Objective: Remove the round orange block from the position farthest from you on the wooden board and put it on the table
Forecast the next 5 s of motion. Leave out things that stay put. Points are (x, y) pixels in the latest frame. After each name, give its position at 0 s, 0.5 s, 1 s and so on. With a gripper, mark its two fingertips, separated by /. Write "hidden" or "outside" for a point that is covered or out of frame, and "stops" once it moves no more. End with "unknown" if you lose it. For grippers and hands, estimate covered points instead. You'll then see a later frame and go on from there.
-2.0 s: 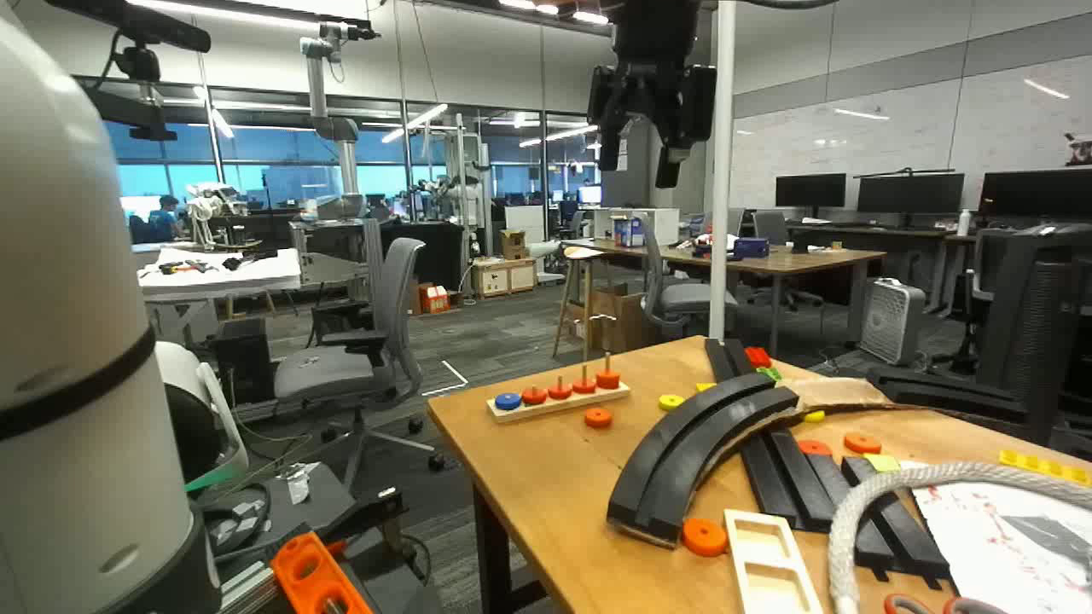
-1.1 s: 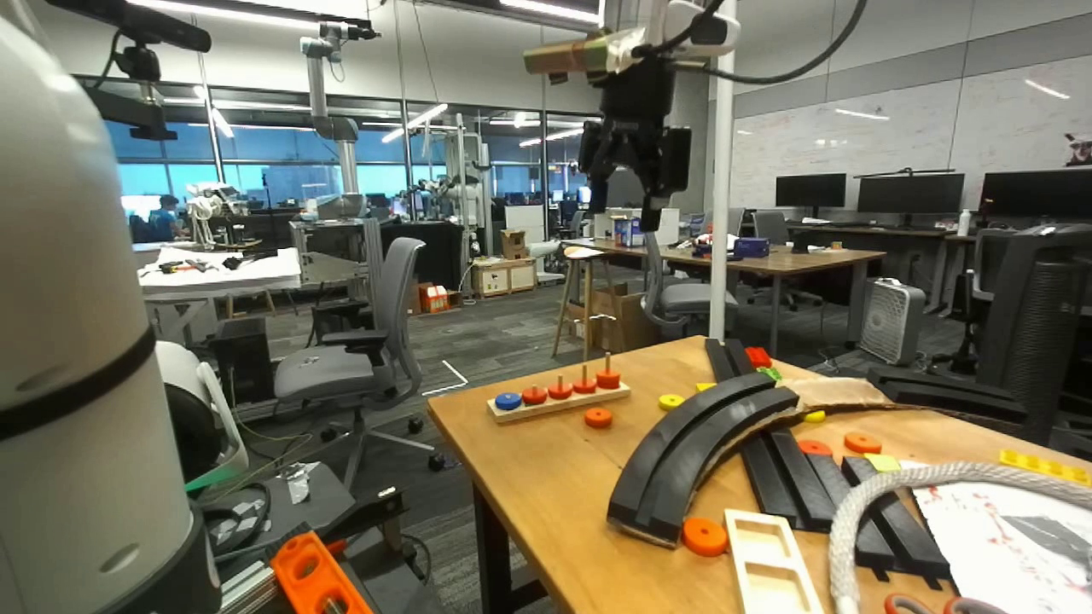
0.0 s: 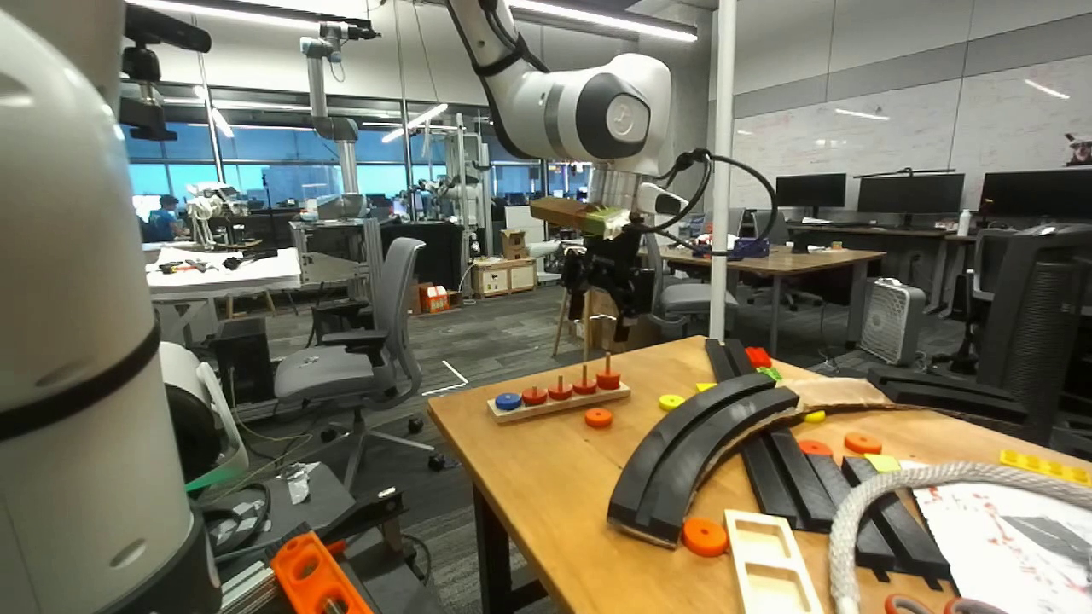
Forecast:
gripper: (620, 340)/(577, 321) (626, 348)/(581, 327) (629, 372)/(588, 350) (634, 378)/(597, 356) (640, 381)/(606, 362) (638, 382)/(605, 363) (632, 383)/(599, 364) (629, 386)/(596, 366) (631, 381)/(597, 362) (627, 381)/(602, 367) (624, 381)/(609, 372)

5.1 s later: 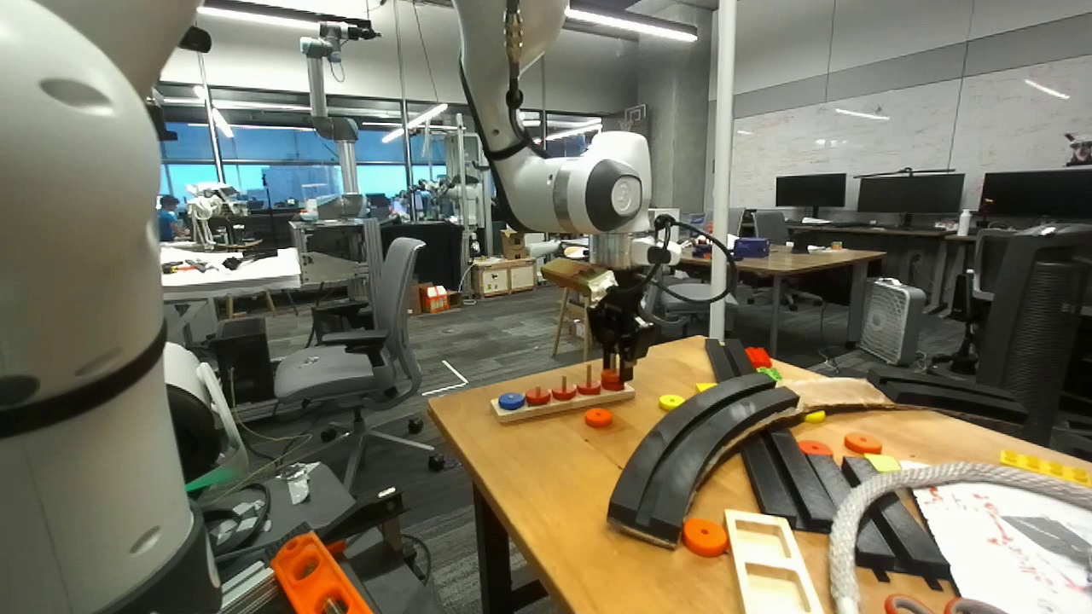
round orange block: (613, 375) (614, 352) (611, 336) (634, 337) (656, 341) (674, 364) (681, 373) stops
gripper: (626, 379)/(611, 370) (629, 354)/(615, 348) (627, 337)/(612, 333) (641, 328)/(623, 324) (673, 345)/(653, 339) (689, 370)/(669, 362) (695, 379)/(674, 371) (712, 376)/(666, 358) (726, 312)/(679, 302) (729, 236)/(690, 230) (737, 232)/(708, 220)

